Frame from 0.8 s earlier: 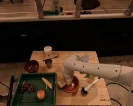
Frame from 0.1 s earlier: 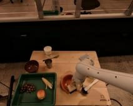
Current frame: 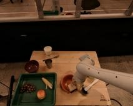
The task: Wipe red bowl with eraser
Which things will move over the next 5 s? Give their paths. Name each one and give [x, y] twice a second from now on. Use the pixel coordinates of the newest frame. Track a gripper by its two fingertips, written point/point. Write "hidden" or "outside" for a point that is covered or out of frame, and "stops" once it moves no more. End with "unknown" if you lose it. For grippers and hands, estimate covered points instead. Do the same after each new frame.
grey eraser with dark felt: [75, 87] [72, 81] [68, 81] [70, 85] [72, 83] [70, 79] [64, 81] [68, 86] [74, 85] [71, 83] [70, 82]
robot's right gripper: [76, 85]/[75, 84] [73, 79]/[73, 78] [67, 79]/[67, 78] [70, 85]/[69, 84] [76, 81]/[75, 81] [71, 77]/[70, 77] [63, 80]/[63, 80] [69, 84]/[69, 84] [75, 84]/[74, 83] [70, 81]/[70, 80] [70, 81]/[70, 80]

